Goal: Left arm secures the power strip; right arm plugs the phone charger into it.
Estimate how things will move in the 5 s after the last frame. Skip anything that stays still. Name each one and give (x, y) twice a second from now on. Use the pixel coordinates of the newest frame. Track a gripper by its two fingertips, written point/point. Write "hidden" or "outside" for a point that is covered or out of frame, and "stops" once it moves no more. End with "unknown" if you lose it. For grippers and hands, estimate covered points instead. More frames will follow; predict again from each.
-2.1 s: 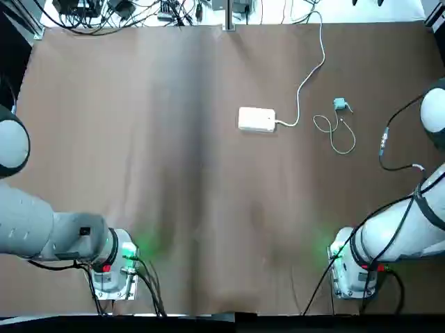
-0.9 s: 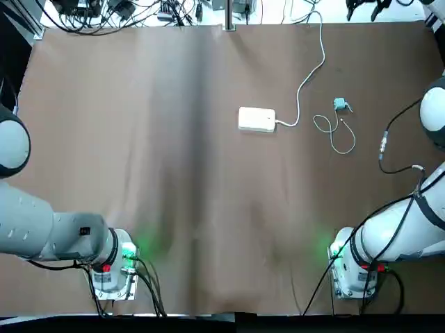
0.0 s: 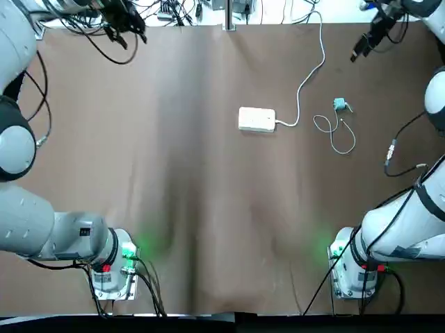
left gripper: (127, 49)/(146, 43) (162, 73)/(178, 65) (188, 87)/(198, 83) (214, 100)/(218, 100) (233, 105)/(237, 104) (239, 108)/(242, 107) (242, 111)/(245, 109) (242, 112)/(245, 110) stops
right gripper: (352, 60)/(355, 60) (363, 70)/(364, 82) (354, 78)/(357, 94) (344, 86)/(349, 105) (339, 93)/(345, 113) (336, 96)/(342, 116) (335, 98)/(340, 118) (335, 98)/(340, 117) (334, 98)/(339, 116) (336, 98)/(339, 114) (337, 98)/(340, 111)

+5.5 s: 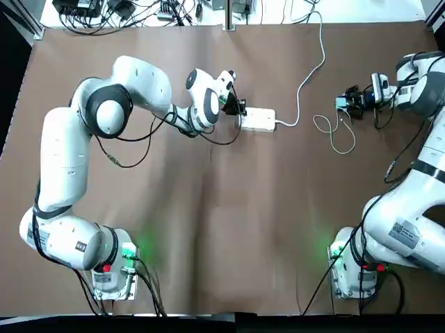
light blue phone charger: (341, 103) (355, 74) (360, 53) (348, 53) (331, 60) (312, 66) (291, 88) (278, 105) (271, 115) (265, 123) (264, 119)
right gripper: (339, 97)/(341, 109) (353, 68)/(356, 80) (358, 48)/(361, 58) (346, 50)/(350, 55) (328, 58)/(335, 60) (307, 64)/(317, 66) (285, 85)/(297, 89) (272, 101)/(284, 106) (265, 113)/(278, 117) (258, 121)/(272, 125) (257, 116)/(271, 120)

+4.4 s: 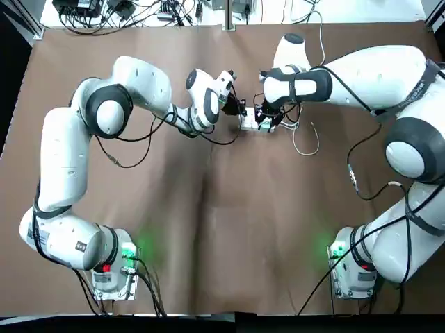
right gripper: (259, 122)/(273, 126) (257, 117)/(271, 121) (257, 114)/(270, 119) stops

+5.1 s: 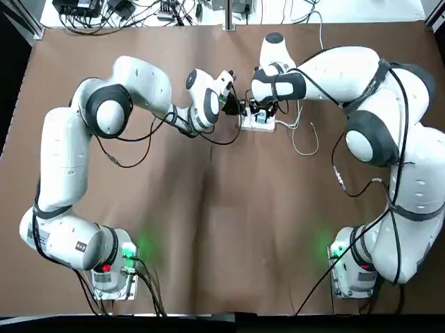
left gripper: (243, 115)/(246, 114) (243, 115)/(246, 114) (243, 115)/(246, 114) (243, 115)/(246, 114) (240, 111)/(242, 109) (227, 93)/(229, 92) (196, 68)/(199, 67) (160, 49)/(163, 48) (127, 33)/(130, 31) (110, 23)/(113, 22) outside
right gripper: (254, 114)/(267, 118) (255, 111)/(272, 115) (271, 87)/(291, 91) (310, 47)/(331, 51) outside outside outside outside outside outside outside

